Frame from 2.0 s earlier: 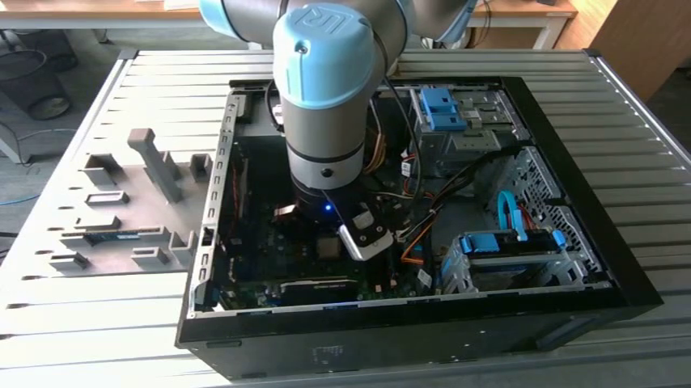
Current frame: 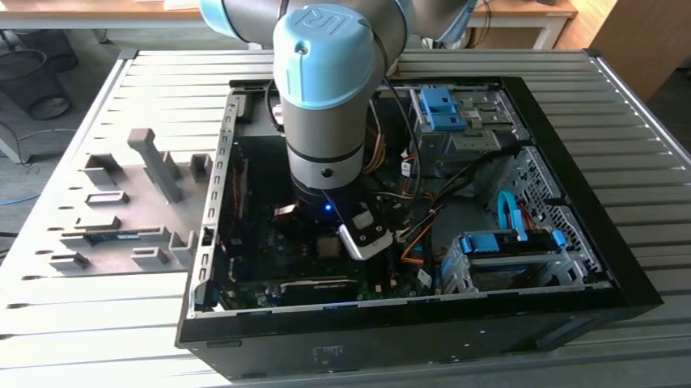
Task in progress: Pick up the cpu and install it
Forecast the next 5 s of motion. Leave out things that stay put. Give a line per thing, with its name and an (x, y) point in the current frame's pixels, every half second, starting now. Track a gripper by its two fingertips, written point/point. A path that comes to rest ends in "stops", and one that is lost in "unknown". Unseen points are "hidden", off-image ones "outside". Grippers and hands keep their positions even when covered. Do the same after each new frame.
gripper: (343, 249)/(320, 251) (343, 249)/(320, 251) (343, 249)/(320, 251) (343, 249)/(320, 251) (345, 249)/(317, 251) (345, 248)/(317, 249) (346, 242)/(316, 244) (341, 240)/(321, 241) (336, 240)/(329, 241) stops

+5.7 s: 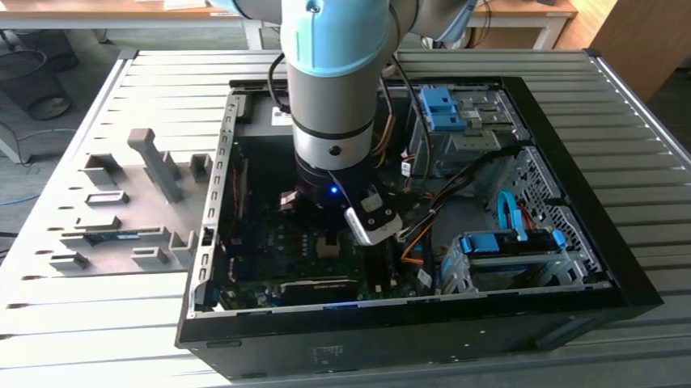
gripper: (335, 240)/(335, 240) (343, 239)/(343, 239) (352, 239)/(352, 239) (357, 239)/(357, 239) (362, 238)/(362, 238) (366, 235)/(366, 235) (366, 232)/(366, 232) (366, 232)/(366, 232) (356, 233)/(356, 233) (354, 230)/(354, 230) (354, 226)/(354, 226)

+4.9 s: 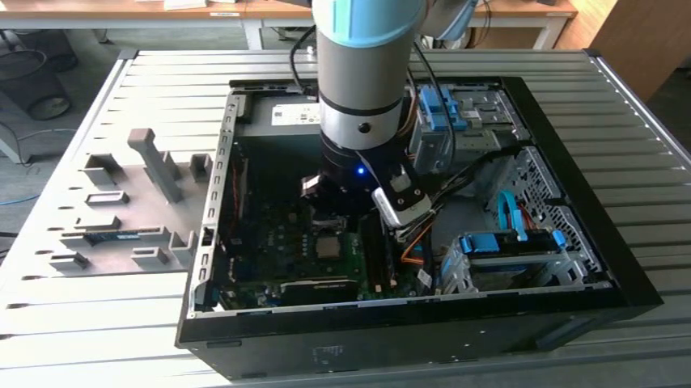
gripper: (354, 226)/(354, 226) (354, 225)/(354, 225) (354, 225)/(354, 225) (354, 225)/(354, 225) (353, 221)/(353, 221) (352, 212)/(352, 212) (351, 212)/(351, 212) stops

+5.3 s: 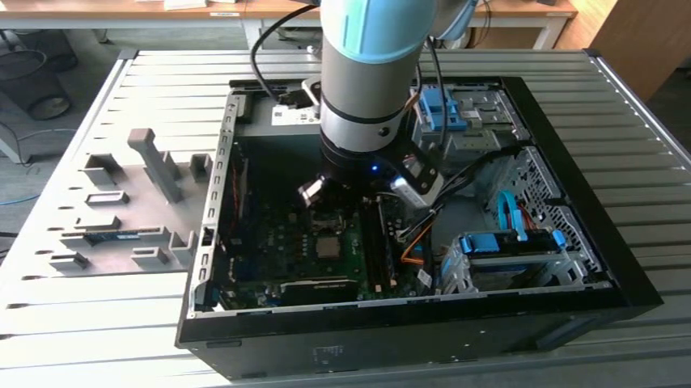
gripper: (346, 214)/(346, 214) (346, 214)/(346, 214) (345, 214)/(345, 214) (344, 215)/(344, 215) (344, 215)/(344, 215) (344, 214)/(344, 214) (343, 207)/(343, 207) (343, 205)/(343, 205) (352, 203)/(352, 203) (360, 200)/(360, 200) (360, 193)/(360, 194)

